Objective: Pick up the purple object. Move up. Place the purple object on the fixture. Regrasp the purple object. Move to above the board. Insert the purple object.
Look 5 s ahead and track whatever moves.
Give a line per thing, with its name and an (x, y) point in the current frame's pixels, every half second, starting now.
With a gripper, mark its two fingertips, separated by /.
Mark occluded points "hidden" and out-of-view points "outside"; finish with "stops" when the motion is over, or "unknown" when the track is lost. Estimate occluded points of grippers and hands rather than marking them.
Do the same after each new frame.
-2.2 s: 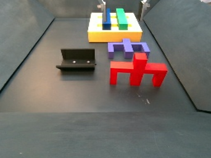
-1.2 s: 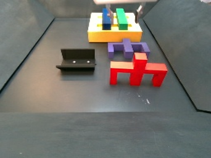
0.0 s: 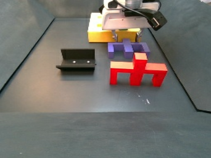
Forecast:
purple three-legged block: (128, 48) (128, 48) (129, 47) (130, 47) (130, 46) (129, 44) (128, 40) (126, 36) (117, 33) (105, 33) (95, 36)
gripper: (116, 43)/(135, 42) (117, 45)/(135, 44) (120, 45)/(132, 44) (122, 44)/(130, 44) (122, 44)/(131, 43) (123, 43)/(131, 42) (124, 32)/(133, 32) (120, 33)/(130, 32) (110, 29)/(120, 29) (100, 27)/(110, 28) (90, 30)/(100, 30)

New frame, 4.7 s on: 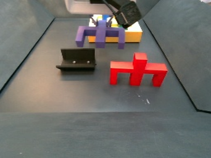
purple three-legged block: (101, 34) (91, 38) (83, 47) (76, 50) (76, 51) stops
gripper: (96, 28)/(106, 29) (87, 32)/(97, 33) (79, 40)/(89, 41) (72, 42)/(82, 42) (70, 42)/(80, 43) (66, 42)/(89, 44) (64, 40)/(88, 41) (61, 35)/(84, 36) (58, 31)/(82, 32) (56, 28)/(81, 28) (56, 27)/(81, 27)

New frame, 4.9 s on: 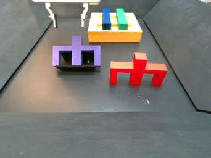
gripper: (56, 27)/(81, 27) (55, 24)/(82, 25) (56, 21)/(83, 24) (57, 27)/(81, 29) (61, 33)/(86, 33) (65, 41)/(89, 41) (64, 45)/(88, 45) (63, 45)/(87, 44) (69, 44)/(80, 44) stops

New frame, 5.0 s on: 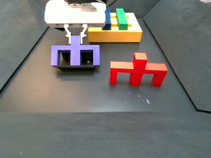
purple three-legged block: (75, 51) (72, 39) hidden hidden hidden hidden hidden hidden (113, 0) stops
gripper: (71, 44)/(81, 44) (67, 30)/(79, 30) outside outside outside outside outside outside outside outside outside

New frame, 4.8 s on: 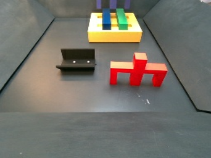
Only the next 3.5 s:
purple three-legged block: (113, 0) (113, 1) (113, 0) (113, 1) (114, 2) (114, 4) (114, 6) (114, 7)
gripper: outside outside outside outside outside outside (110, 0)/outside (109, 0)/outside

